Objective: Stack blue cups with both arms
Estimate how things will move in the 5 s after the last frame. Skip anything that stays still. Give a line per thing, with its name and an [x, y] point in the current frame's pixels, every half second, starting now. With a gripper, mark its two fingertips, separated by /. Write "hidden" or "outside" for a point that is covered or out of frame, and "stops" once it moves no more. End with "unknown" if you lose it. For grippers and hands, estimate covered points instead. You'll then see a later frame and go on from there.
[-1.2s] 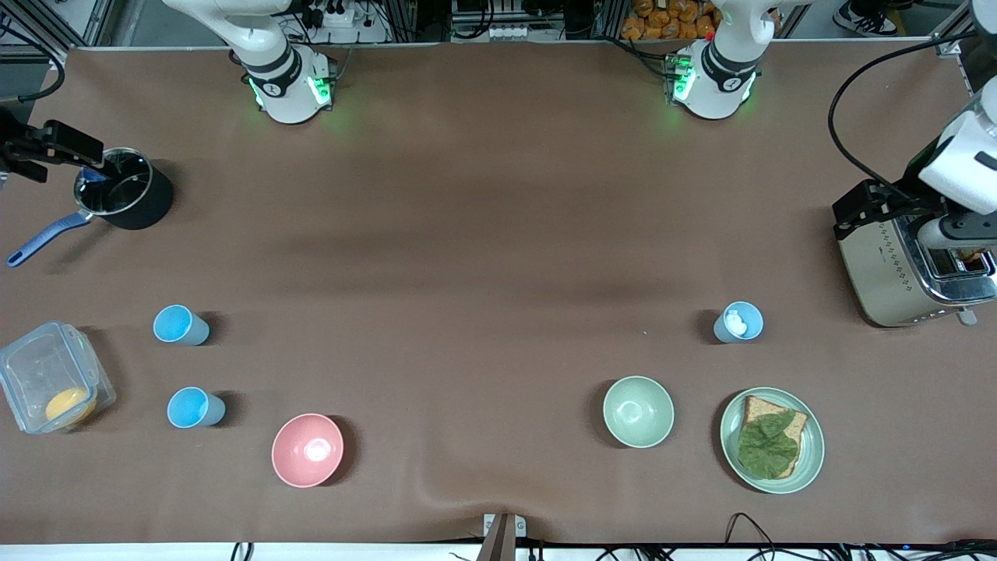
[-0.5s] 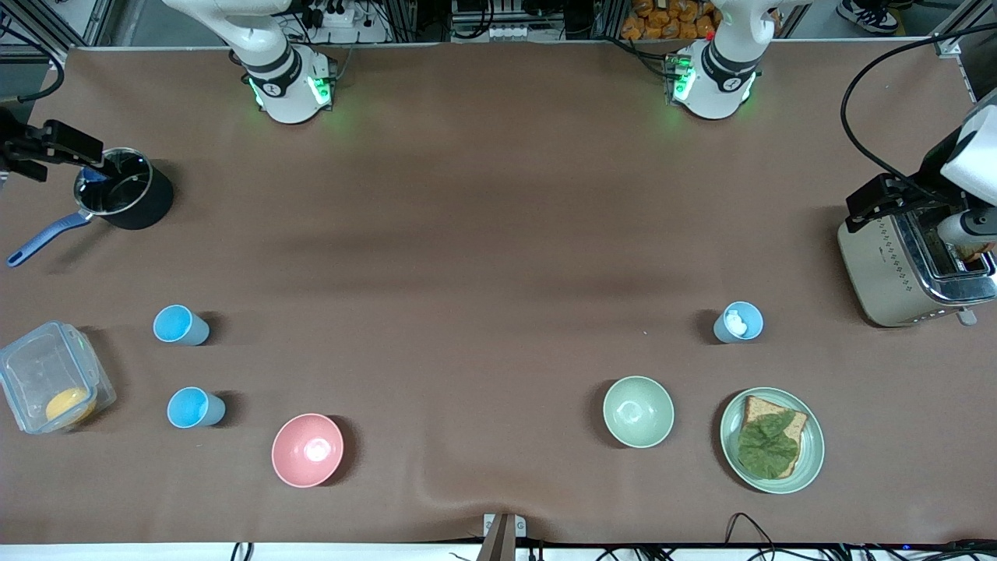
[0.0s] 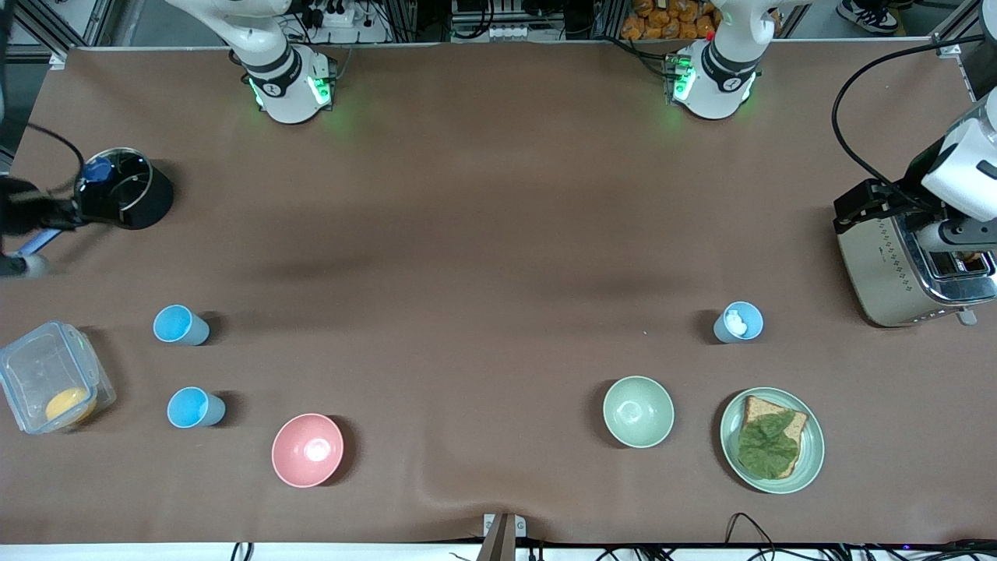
blue cup: [181, 326] [181, 326] [181, 326] [181, 326] [181, 327] [183, 329] [186, 338] [187, 340] [205, 333] [256, 316] [334, 298]
blue cup with white contents: [738, 323] [738, 323] [738, 323] [738, 323] [738, 323] [738, 323] [718, 321] [602, 286] [514, 270] [497, 274] [497, 274]
robot's left gripper: [839, 229]/[904, 227] [837, 227]/[902, 225] [796, 260]/[850, 254] [756, 299]/[802, 294] [744, 319]/[785, 312] [743, 320]/[765, 316] [736, 319]/[738, 319] [610, 290]/[611, 290] [524, 261]/[526, 261] [504, 275]/[518, 272] [503, 279]/[546, 265]
robot's right gripper: [78, 225]/[129, 220] [130, 280]/[175, 275] [156, 303]/[198, 299] [179, 320]/[218, 315] [180, 325]/[209, 320] [193, 324]/[196, 323] [198, 332]/[201, 330] [196, 330]/[199, 329] [212, 325]/[215, 324] [267, 311]/[271, 311] [349, 294]/[353, 295]

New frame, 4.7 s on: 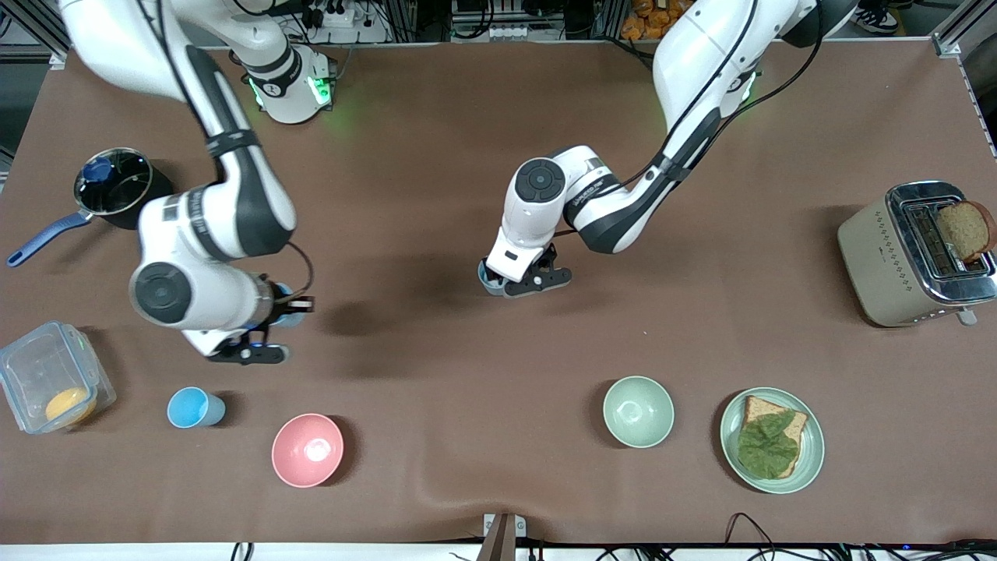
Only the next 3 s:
blue cup: [284, 307] [375, 293] [458, 285] [492, 280] hidden hidden [497, 266]
robot's left gripper: [499, 280]/[527, 273] [532, 281]/[578, 264] [663, 303]/[717, 289] [786, 306]/[845, 290] [814, 270]/[876, 258] [807, 249]/[870, 242] [806, 240]/[870, 234]
robot's right gripper: [297, 306]/[301, 306] [387, 292]/[391, 293] [477, 281]/[481, 282] [508, 265]/[511, 266] [512, 263]/[517, 265] [467, 275]/[504, 287] [307, 293]/[357, 296]

